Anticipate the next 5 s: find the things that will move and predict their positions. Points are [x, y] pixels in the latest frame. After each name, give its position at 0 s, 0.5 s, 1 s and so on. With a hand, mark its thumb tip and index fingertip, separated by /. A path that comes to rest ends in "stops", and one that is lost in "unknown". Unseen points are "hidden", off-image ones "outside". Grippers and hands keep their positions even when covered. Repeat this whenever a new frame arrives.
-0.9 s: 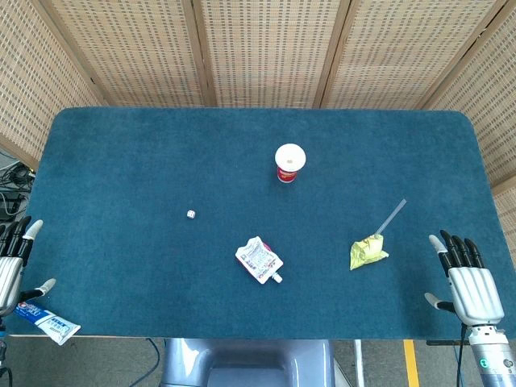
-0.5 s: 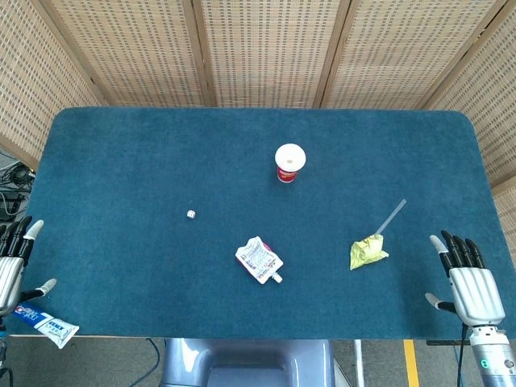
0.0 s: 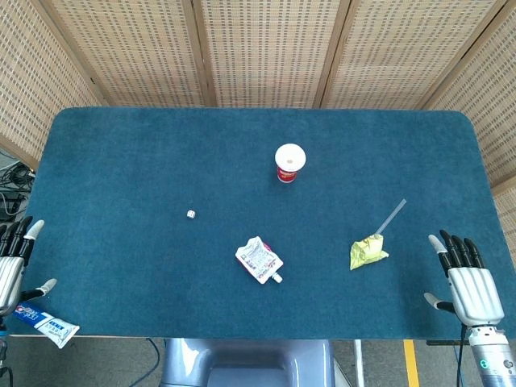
small white die: [191, 214] [191, 214] [191, 214] [191, 214] [191, 214] [191, 214] [191, 214] [192, 214] [192, 212] [200, 212] [217, 225]
left robot hand: [55, 281]/[43, 222] [71, 263]/[63, 205] [111, 225]/[115, 195] [150, 213]/[157, 192] [167, 215]/[174, 198] [177, 218]/[184, 203] [184, 220]/[192, 206] [189, 220]/[195, 209] [191, 216]/[196, 207] [195, 214]/[204, 198] [190, 219]/[207, 174]

